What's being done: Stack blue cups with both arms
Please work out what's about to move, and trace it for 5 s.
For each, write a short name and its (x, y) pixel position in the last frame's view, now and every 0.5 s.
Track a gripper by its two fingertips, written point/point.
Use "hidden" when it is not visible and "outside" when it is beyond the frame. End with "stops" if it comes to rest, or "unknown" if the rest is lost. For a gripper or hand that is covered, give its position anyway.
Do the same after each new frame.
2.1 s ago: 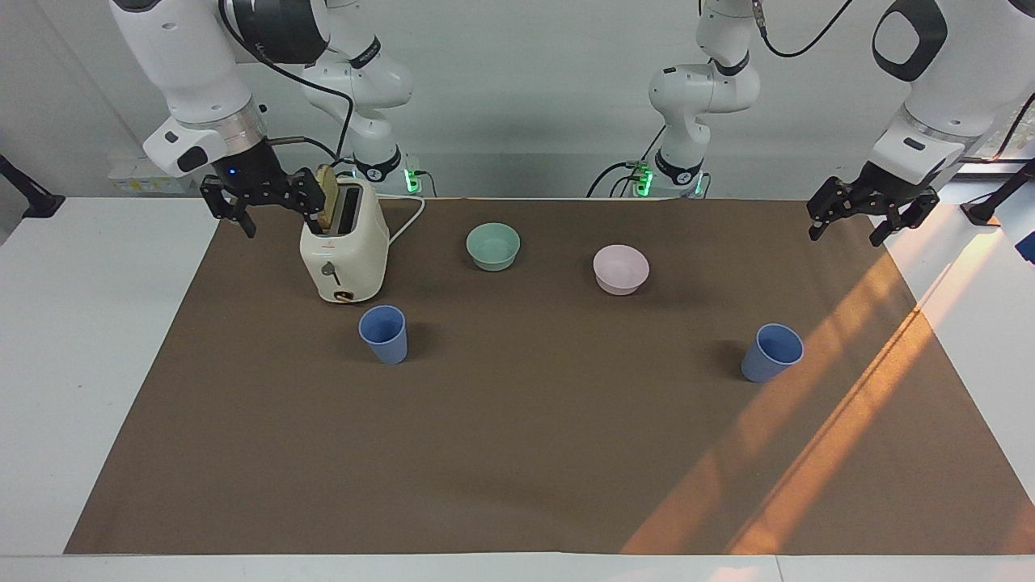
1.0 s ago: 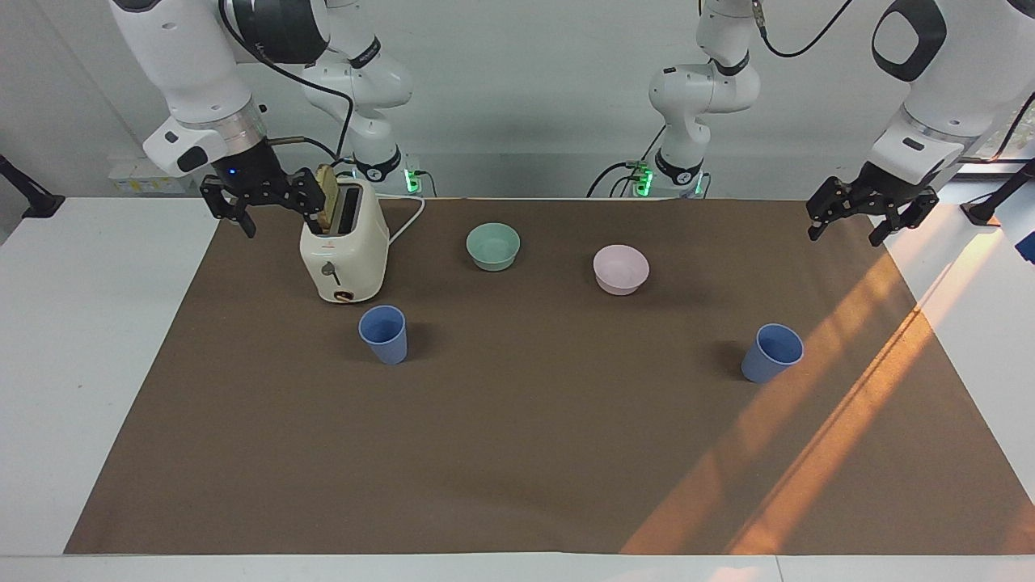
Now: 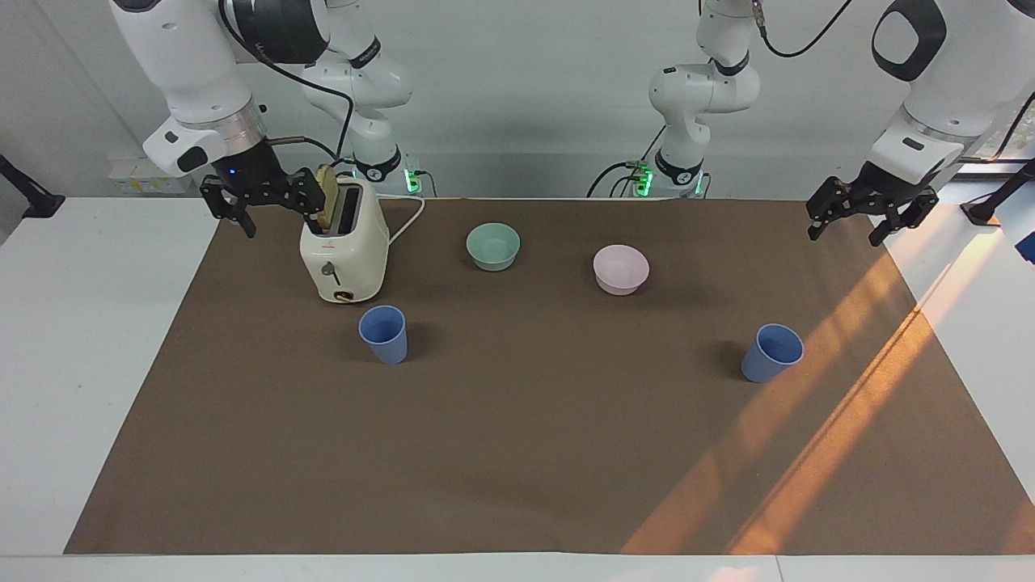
blue cup: (773, 352) (773, 352) (773, 352) (773, 352) (773, 352) (773, 352) (773, 352) (773, 352) (756, 352) (671, 345) (583, 331)
robot's left gripper: (816, 236)/(873, 241) (811, 236)/(869, 241) (811, 237)/(869, 242) (814, 243)/(872, 248) (811, 277)/(866, 281) (791, 321)/(842, 323) (782, 351)/(831, 353) (780, 363)/(811, 364) (784, 362)/(787, 362) (692, 352)/(694, 353) (594, 336)/(597, 337)

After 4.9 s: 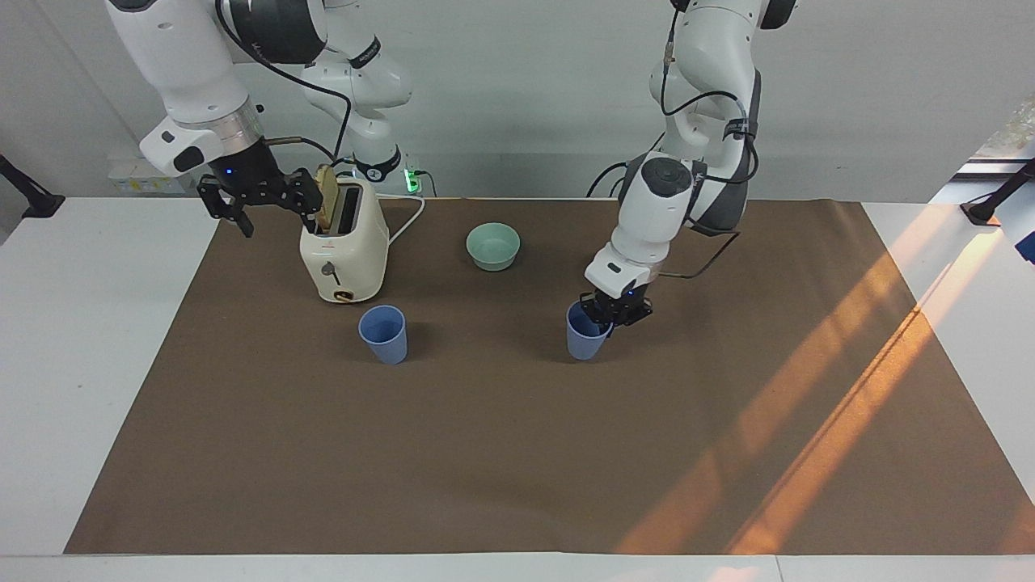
blue cup: (589, 331) (569, 332) stops
blue cup: (383, 335) (383, 335) (383, 335) (383, 335) (383, 335) (383, 335) (383, 335) (384, 335) (400, 337) (468, 326) (528, 305)
robot's left gripper: (608, 339)/(611, 339) (575, 345)/(584, 346) (600, 332)/(645, 333) (708, 277)/(758, 282) (794, 239)/(850, 246) (812, 234)/(870, 239) (812, 235)/(869, 240) (806, 235)/(863, 241) (815, 230)/(874, 235) stops
robot's right gripper: (253, 233)/(310, 229) (253, 233)/(310, 229) (252, 235)/(310, 232) (282, 281)/(334, 277) (317, 332)/(367, 327) (332, 338)/(380, 332) (340, 338)/(380, 333) (363, 337)/(366, 337) (379, 329)/(382, 328) (443, 320)/(446, 320) (510, 293)/(512, 293)

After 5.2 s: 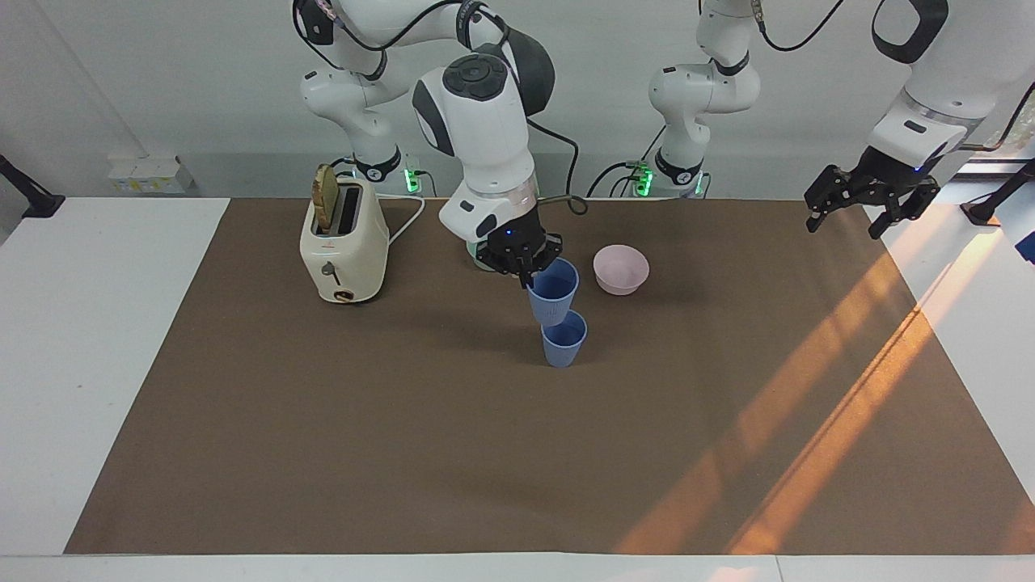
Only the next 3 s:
blue cup: (551, 291) (563, 291) (563, 310) (564, 328) stops
robot's right gripper: (526, 285)/(528, 285) (537, 293)/(539, 293) (538, 307)/(541, 307) (530, 312)/(552, 310) (472, 292)/(524, 293) (357, 236)/(416, 237) (264, 224)/(325, 221)

